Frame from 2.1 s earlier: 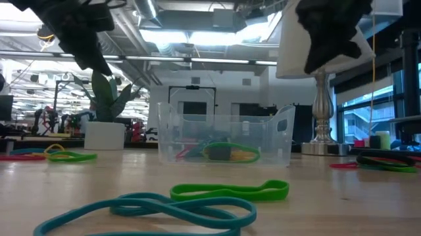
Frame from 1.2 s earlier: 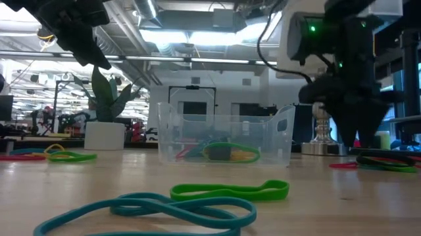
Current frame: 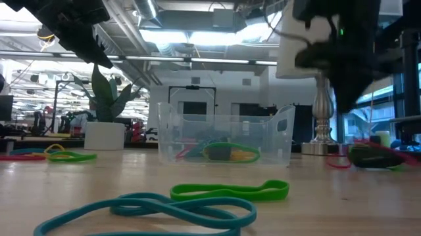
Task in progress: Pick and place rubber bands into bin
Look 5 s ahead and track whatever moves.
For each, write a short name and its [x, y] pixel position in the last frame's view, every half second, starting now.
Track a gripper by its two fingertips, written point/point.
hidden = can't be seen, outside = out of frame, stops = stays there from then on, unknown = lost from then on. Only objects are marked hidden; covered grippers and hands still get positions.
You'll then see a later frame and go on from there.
teal rubber band: [358, 134] [301, 74] [271, 83] [257, 114] [255, 129] [255, 139] [255, 149] [256, 152] [256, 155] stops
red rubber band: [372, 154] [369, 161] stops
robot's left gripper: [112, 66]/[112, 66] [112, 66]/[112, 66] [112, 66]/[112, 66] [113, 66]/[113, 66] [119, 61]/[119, 61] [119, 65]/[119, 65] [119, 65]/[119, 65] [119, 65]/[119, 65] [114, 60]/[114, 60] [91, 64]/[91, 64] outside
robot's right gripper: [342, 115]/[342, 115] [290, 52]/[290, 52] [249, 60]/[249, 60] [245, 105]/[245, 105] [248, 99]/[248, 99] [255, 134]/[255, 134] [255, 134]/[255, 134] [250, 98]/[251, 100] [281, 51]/[282, 52] [333, 53]/[333, 53] [343, 85]/[342, 87]

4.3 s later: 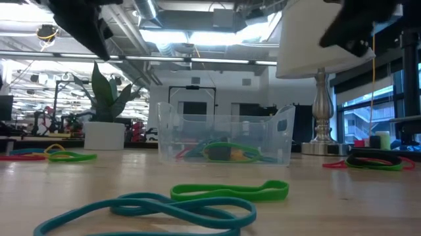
robot's left gripper: [107, 60]/[107, 60] [49, 70]/[49, 70] outside outside outside outside outside outside outside outside [216, 3]/[216, 3]
robot's right gripper: [320, 45]/[320, 45] [343, 85]/[342, 87] [341, 82]/[341, 83] stops

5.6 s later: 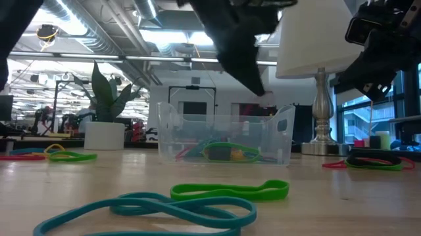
red rubber band: [257, 124] [261, 138] [258, 144] [254, 150] stops
robot's left gripper: [265, 95]/[265, 95] [262, 116]/[264, 115] [248, 72]/[251, 70] [167, 44]/[167, 44] [103, 71]/[103, 71] [98, 63]/[98, 63] [100, 62]/[100, 62] [104, 66]/[104, 66] stops
robot's right gripper: [340, 80]/[340, 81] [340, 80]/[340, 81] [340, 79]/[340, 81] [338, 77]/[338, 78] [304, 48]/[304, 48] [216, 30]/[216, 30] [195, 98]/[197, 99] [195, 129]/[202, 130] [201, 146]/[207, 146] [219, 150]/[221, 150] [225, 151]/[227, 151]

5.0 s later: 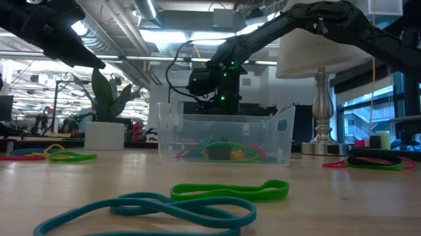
yellow rubber band: hidden hidden hidden hidden [210, 99] [209, 82] [209, 95] [211, 129] [211, 144] stops
robot's left gripper: [105, 67]/[105, 67] [103, 70]/[103, 70] [103, 70]/[103, 69] [103, 69]/[103, 69] [103, 70]/[103, 70] [103, 70]/[103, 70] [101, 69]/[101, 69] [102, 75]/[102, 75] [109, 72]/[109, 71] [108, 66]/[108, 66] [144, 24]/[144, 24]
robot's right gripper: [225, 151]/[227, 151] [227, 160]/[234, 159] [226, 154]/[226, 154] [212, 108]/[212, 108] [221, 68]/[222, 68] [223, 32]/[224, 32] [212, 101]/[212, 101] [238, 141]/[239, 141] [238, 100]/[245, 104] [272, 45]/[274, 51] [363, 50]/[363, 51]

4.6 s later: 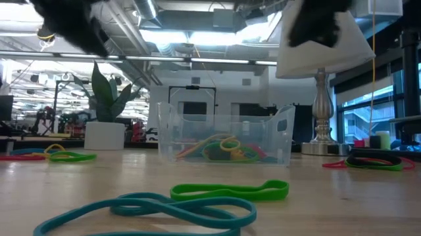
teal rubber band: [149, 216] [149, 216] [149, 216] [148, 216] [143, 215] [138, 186] [170, 50] [192, 82] [196, 117] [196, 131] [196, 141]
robot's left gripper: [108, 56]/[108, 56] [156, 21]/[156, 21] [166, 44]/[165, 43] [132, 156]/[101, 155] [141, 218]/[124, 233] [90, 134]/[90, 134] outside [208, 67]/[208, 67] [196, 113]/[196, 113] [197, 115]/[196, 114] [204, 81]/[204, 81]
robot's right gripper: [289, 41]/[290, 47] [378, 52]/[378, 52] [408, 69]/[408, 70] [412, 68]/[411, 69] [412, 68]/[411, 70] [413, 68]/[411, 70] [400, 69]/[398, 70] [394, 67]/[393, 69] [370, 68]/[369, 70] [365, 66]/[365, 67] [365, 66]/[365, 68]

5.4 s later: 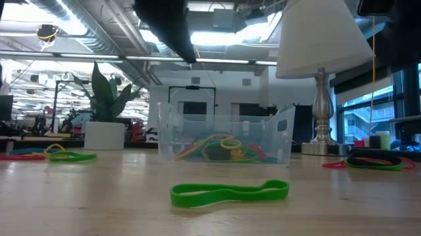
yellow rubber band: hidden hidden hidden hidden hidden hidden hidden hidden [226, 81] [238, 105] [240, 137]
robot's left gripper: [193, 62]/[193, 62] [145, 69]/[145, 69] [126, 68]/[126, 68] [127, 68]/[127, 68] [128, 72]/[128, 72] [118, 57]/[118, 57] [104, 66]/[104, 66] [86, 88]/[86, 88] [81, 87]/[81, 87] stops
robot's right gripper: [384, 63]/[384, 63] outside outside outside outside outside outside outside [229, 24]/[229, 24] [247, 105]/[247, 105] [246, 102]/[252, 104]

